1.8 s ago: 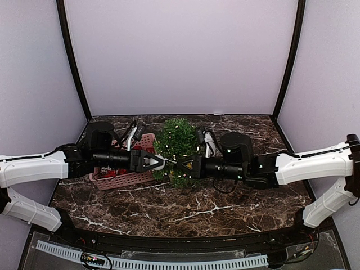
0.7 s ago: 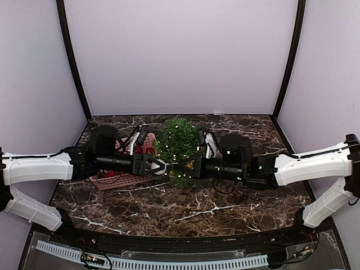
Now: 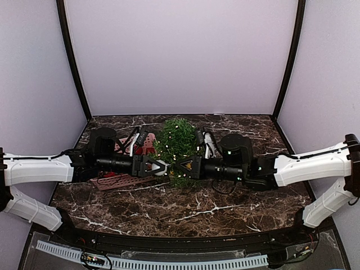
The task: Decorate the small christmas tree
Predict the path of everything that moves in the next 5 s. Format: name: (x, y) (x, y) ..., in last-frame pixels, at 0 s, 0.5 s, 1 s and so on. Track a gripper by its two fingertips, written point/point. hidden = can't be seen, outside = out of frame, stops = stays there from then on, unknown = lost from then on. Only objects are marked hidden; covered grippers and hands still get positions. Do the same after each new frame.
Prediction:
white ball ornament: (160, 168) (158, 165) (159, 166) (160, 167) (161, 166) (161, 169) (162, 169) (166, 171) (169, 173) stops
robot's left gripper: (160, 167)/(164, 168) (158, 164)/(162, 165) (159, 166)/(164, 167) (160, 166)/(164, 167) (161, 165)/(166, 166) (161, 167)/(166, 168) (162, 167)/(167, 167) (159, 170)/(166, 171) (162, 171)/(168, 172) (164, 173)/(169, 174) (167, 175)/(172, 175)

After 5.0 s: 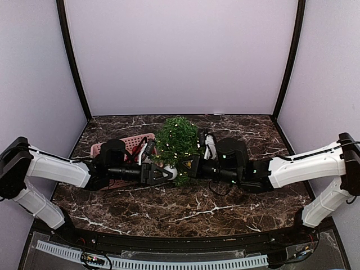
white ball ornament: (170, 172) (165, 165) (166, 170) (164, 172) (162, 172) (162, 171) (163, 167) (165, 168) (164, 165) stops
robot's left gripper: (167, 175)/(172, 176) (162, 166)/(167, 167) (163, 170)/(168, 171) (159, 171)/(165, 174) (157, 171)/(164, 175) (157, 171)/(164, 175) (159, 165)/(167, 169) (162, 168)/(169, 172) (160, 165)/(168, 169) (159, 166)/(167, 170) (162, 165)/(170, 168)

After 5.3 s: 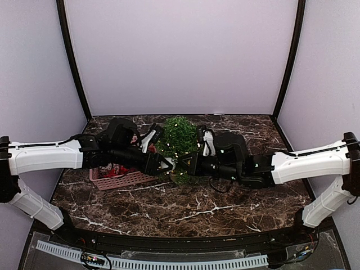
robot's left gripper: (164, 164)/(172, 168) (164, 165)/(172, 168) (163, 166)/(173, 168) (165, 166)/(174, 168) (158, 164)/(170, 167) (146, 159)/(159, 162) (139, 154)/(150, 151) (147, 156)/(157, 153) (151, 157)/(157, 155) (156, 157)/(158, 157) (159, 153)/(162, 153)
robot's right gripper: (179, 160)/(180, 160) (181, 161)/(181, 161) (182, 162)/(182, 162) (181, 165)/(181, 165) (184, 161)/(188, 162) (190, 152)/(199, 154) (220, 146)/(229, 151) (198, 158)/(205, 163) (189, 159)/(194, 162) (188, 167)/(191, 169) (192, 173)/(196, 176)

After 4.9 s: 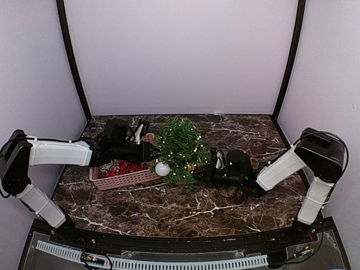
white ball ornament: (163, 169) (163, 169) (160, 168) (152, 167) (146, 167) stops
small christmas tree: (179, 152) (179, 152) (177, 152) (174, 153) (170, 154) stops
robot's left gripper: (159, 154)/(162, 153) (146, 147)/(155, 146) (141, 152)/(151, 151) (127, 153)/(139, 150) (112, 158)/(125, 153) (109, 162)/(119, 160) (112, 157)/(119, 156) (115, 159)/(117, 158) (116, 140)/(116, 140) (116, 133)/(116, 133) (116, 133)/(117, 133)
robot's right gripper: (191, 173)/(193, 176) (196, 167)/(202, 172) (189, 165)/(194, 168) (182, 171)/(186, 174) (195, 168)/(201, 172) (219, 152)/(225, 156) (223, 151)/(230, 156) (222, 152)/(229, 156) (222, 152)/(229, 156) (222, 150)/(229, 154) (223, 143)/(231, 147)

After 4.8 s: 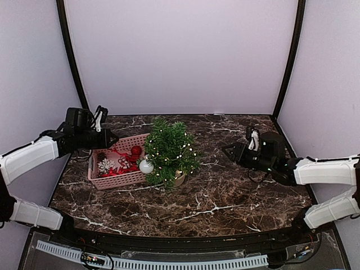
red santa ornament: (123, 163) (123, 163) (123, 163) (123, 163) (123, 163) (123, 162) (122, 160) (120, 152) (121, 146) (138, 158) (155, 170)
robot's left gripper: (118, 139)/(118, 139) (115, 141)/(115, 141) (111, 157)/(124, 155) (121, 151)/(129, 149) (121, 148)/(126, 146) (121, 149)/(125, 147) (122, 147)/(123, 147) (118, 138)/(119, 138) (118, 134)/(119, 134) (133, 139)/(133, 139) (155, 158)/(155, 159)
robot's right gripper: (223, 148)/(230, 153) (224, 143)/(232, 147) (224, 146)/(232, 149) (223, 146)/(231, 150) (221, 147)/(229, 151) (221, 146)/(229, 150) (221, 146)/(229, 150) (222, 145)/(230, 149) (223, 140)/(232, 143) (199, 134)/(204, 132) (162, 162)/(165, 156)

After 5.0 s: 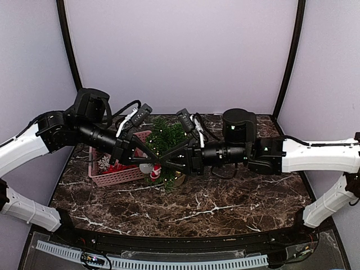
red santa ornament: (156, 171) (157, 169) (157, 166) (158, 164) (161, 163) (163, 163) (165, 160) (174, 161) (187, 162) (195, 161) (192, 160)
robot's left gripper: (156, 159)/(156, 160) (158, 161)/(158, 162) (158, 155)/(158, 156) (159, 151)/(158, 151) (159, 149)/(158, 150) (159, 148)/(158, 149) (157, 146)/(157, 147) (155, 139)/(153, 152) (155, 156)/(159, 168) (165, 160)/(169, 164) (172, 162)/(174, 164)
robot's right gripper: (160, 163)/(164, 157) (162, 172)/(165, 162) (165, 180)/(165, 167) (162, 180)/(160, 171) (161, 181)/(158, 172) (160, 176)/(158, 171) (162, 173)/(161, 171) (172, 173)/(172, 171) (186, 170)/(187, 170) (193, 172)/(194, 171) (189, 170)/(190, 169)

